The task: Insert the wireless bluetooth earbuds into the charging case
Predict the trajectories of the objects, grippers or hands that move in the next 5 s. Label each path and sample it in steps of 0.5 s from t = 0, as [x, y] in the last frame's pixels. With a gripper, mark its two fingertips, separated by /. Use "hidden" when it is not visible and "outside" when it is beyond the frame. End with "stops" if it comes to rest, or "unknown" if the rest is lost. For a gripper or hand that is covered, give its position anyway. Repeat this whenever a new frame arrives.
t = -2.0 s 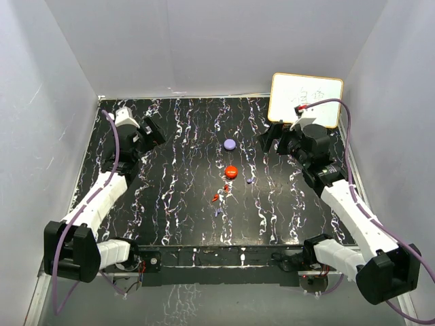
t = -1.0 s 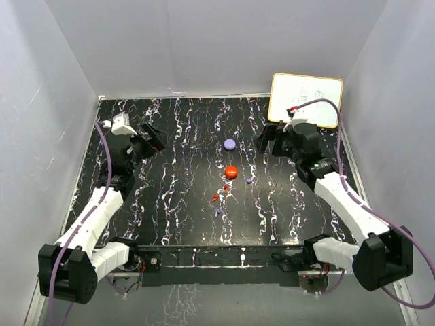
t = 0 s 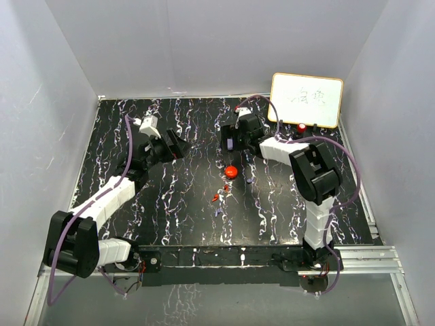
robot's left gripper: [174, 148]/[191, 144] [174, 148]/[192, 144] [175, 149]/[192, 145] [176, 150]/[193, 146] [184, 155]/[199, 150] [192, 153]/[208, 150] [186, 151]/[203, 148] [180, 152]/[198, 149] [178, 152]/[197, 149] [178, 152]/[196, 149] [191, 146]/[201, 141]
robot's right gripper: [221, 146]/[240, 143] [216, 143]/[235, 141] [213, 147]/[231, 145] [211, 153]/[229, 150] [219, 142]/[238, 142] [222, 140]/[241, 140] [212, 147]/[231, 145] [211, 152]/[230, 147] [216, 149]/[228, 145] [221, 151]/[230, 148] [220, 148]/[229, 142]

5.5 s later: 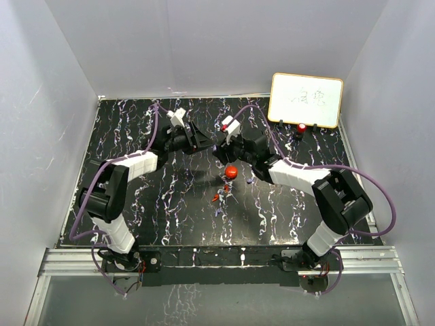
purple round charging case: [217, 149] [215, 153] [213, 155] [213, 155] hidden [216, 156] [219, 157] [225, 158] stops
robot's left gripper: [208, 146]/[214, 142] [212, 148]/[217, 145] [212, 152]/[216, 149] [214, 150]/[216, 149] [216, 149]/[217, 148] [214, 154]/[216, 153] [217, 153]/[218, 153] [226, 154]/[226, 154] stops
robot's right gripper: [213, 152]/[221, 145] [210, 156]/[217, 148] [210, 156]/[217, 148] [210, 156]/[217, 148] [207, 157]/[219, 145] [233, 137]/[247, 130] [227, 156]/[235, 154] [226, 155]/[231, 154] stops

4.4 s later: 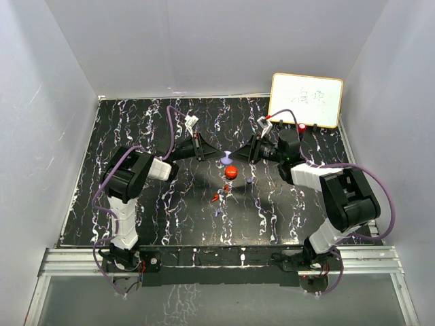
purple round charging case: [226, 158] [227, 158] [228, 158] [231, 158] [237, 157] [240, 158] stops
robot's left gripper: [226, 154]/[227, 154] [227, 154]/[227, 154] [228, 154]/[227, 155] [226, 153]/[227, 153] [217, 154]/[231, 152] [216, 165]/[233, 165] [217, 163]/[234, 163] [220, 160]/[237, 161] [222, 161]/[238, 161] [221, 163]/[238, 163] [218, 162]/[236, 162]
robot's right gripper: [229, 155]/[231, 155] [229, 154]/[231, 153] [229, 154]/[230, 154] [234, 155]/[235, 154] [241, 152]/[244, 152] stops

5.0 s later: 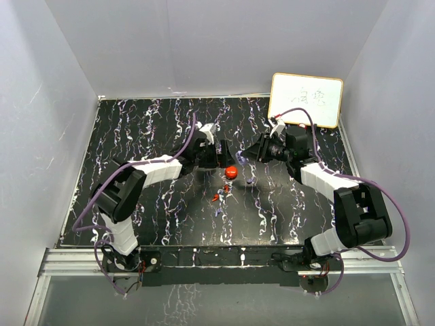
robot's left gripper: [217, 162]/[235, 162] [201, 165]/[220, 165] [203, 172]/[223, 175] [204, 178]/[223, 183] [205, 191]/[223, 196] [210, 202]/[224, 206] [211, 208]/[221, 211] [213, 208]/[221, 211] [214, 208]/[220, 210] [212, 209]/[217, 211] [208, 209]/[215, 212]

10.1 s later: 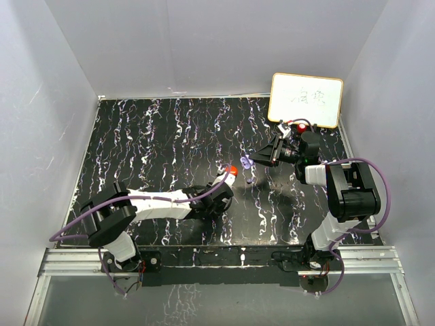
purple round charging case: [246, 161] [246, 161] [246, 161] [246, 161] [246, 161] [246, 161] [245, 161] [241, 160] [239, 156] [237, 154] [237, 153]
robot's left gripper: [211, 204]/[218, 208] [211, 206]/[217, 209] [211, 206]/[214, 208] [206, 201]/[209, 202] [205, 200]/[207, 200] [206, 186]/[208, 187] [219, 168]/[221, 169] [224, 154]/[226, 155] [233, 154]/[235, 155] stops
robot's right gripper: [249, 156]/[249, 158] [249, 156]/[249, 158] [249, 156]/[249, 158] [249, 156]/[249, 157] [249, 156]/[249, 158] [249, 156]/[249, 158] [247, 158]/[247, 159] [244, 155]/[244, 157] [241, 152]/[241, 154] stops

